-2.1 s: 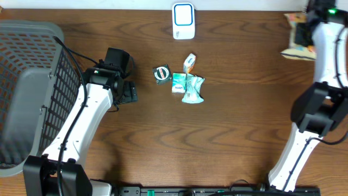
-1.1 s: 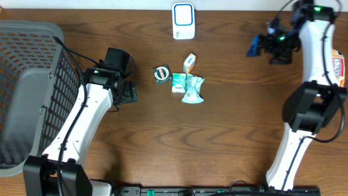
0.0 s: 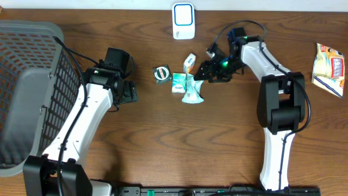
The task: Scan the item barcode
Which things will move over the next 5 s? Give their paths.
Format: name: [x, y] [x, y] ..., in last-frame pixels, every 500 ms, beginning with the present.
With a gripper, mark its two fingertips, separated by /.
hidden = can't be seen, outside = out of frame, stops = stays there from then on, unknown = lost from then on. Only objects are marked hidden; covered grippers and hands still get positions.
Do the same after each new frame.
mint green wipes packet: [194, 89] [192, 90] [196, 87] [197, 44] [195, 24] [190, 28] [192, 30] [222, 49] [251, 68] [265, 85] [256, 94]
robot's right gripper: [194, 79]/[207, 81] [192, 86]/[193, 86] [197, 82]/[197, 82] [201, 32]/[201, 32] [200, 21]/[200, 21] [196, 25]/[196, 25] [196, 25]/[196, 25] [203, 33]/[203, 33] [258, 52]/[258, 52] [264, 78]/[264, 78] [250, 86]/[256, 84]

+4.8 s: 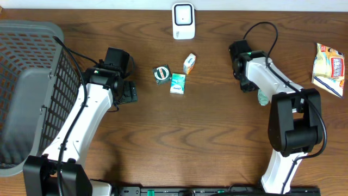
mint green wipes packet: [264, 93] [248, 95] [247, 94] [243, 89] [239, 83] [234, 77] [215, 23] [202, 8] hidden hidden hidden
robot's right gripper: [262, 84]/[264, 84] [232, 88]/[243, 85] [230, 75]/[248, 71] [241, 86]/[259, 85] [241, 94]/[246, 94] [234, 71]/[234, 71] [210, 16]/[210, 16] outside [184, 15]/[184, 15] [185, 15]/[185, 15] [209, 13]/[209, 13]

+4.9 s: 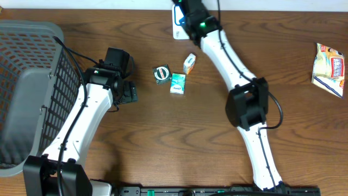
mint green wipes packet: hidden [278, 33] [304, 63] stops
orange tissue pack: [189, 63] [189, 63] [189, 63] [189, 63] [189, 63] [189, 64] [190, 65] [193, 53] [190, 52] [193, 63] [207, 79]
robot's right gripper: [198, 14]/[198, 14] [284, 29]/[284, 29] [294, 58]/[322, 63] [237, 43]/[253, 53] [191, 48]/[209, 53] [184, 58]/[203, 65] [188, 62]/[188, 62] [196, 43]/[196, 43] [189, 43]/[189, 43] [189, 55]/[189, 55] [208, 75]/[208, 75]

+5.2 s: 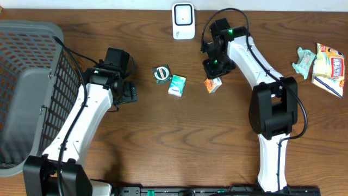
orange tissue pack: [213, 83] [223, 76] [224, 77] [227, 78] [235, 79] hidden [231, 70] [223, 60] [224, 60] [224, 60] [226, 63]
robot's right gripper: [208, 77]/[215, 75] [211, 71]/[229, 65] [217, 75]/[222, 73] [227, 77]/[233, 75] [229, 84]/[242, 81] [233, 98]/[238, 97] [234, 77]/[241, 78] [223, 61]/[231, 63] [218, 51]/[222, 53] [215, 46]/[217, 46] [225, 65]/[225, 65]

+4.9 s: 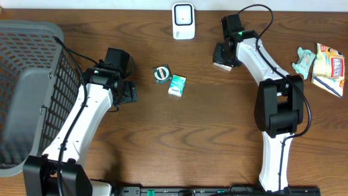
orange tissue pack: [224, 62] [234, 70] [239, 75] hidden [239, 75] [239, 75] [231, 66] [229, 64] [227, 65] [224, 66] [219, 63]
robot's right gripper: [223, 61]/[223, 61] [240, 76]/[240, 76] [230, 62]/[232, 62] [228, 83]/[228, 83] [255, 76]/[255, 76] [248, 87]/[248, 87] [238, 58]/[242, 59] [230, 56]/[241, 59] [226, 63]/[239, 64] [228, 68]/[230, 69] [212, 56]/[212, 56]

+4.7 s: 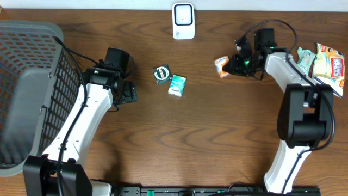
orange tissue pack: [223, 66] [217, 61] [211, 55] [206, 54] [198, 58] [191, 63] hidden hidden hidden hidden [294, 51]
robot's right gripper: [223, 67]/[224, 67] [210, 55]/[210, 56] [211, 55]/[210, 56] [208, 55]/[208, 56] [195, 67]/[196, 68] [192, 37]/[194, 36] [184, 11]/[186, 10] [192, 12]/[194, 11] [198, 12]/[200, 11] [279, 27]/[281, 27] [287, 53]/[314, 58]

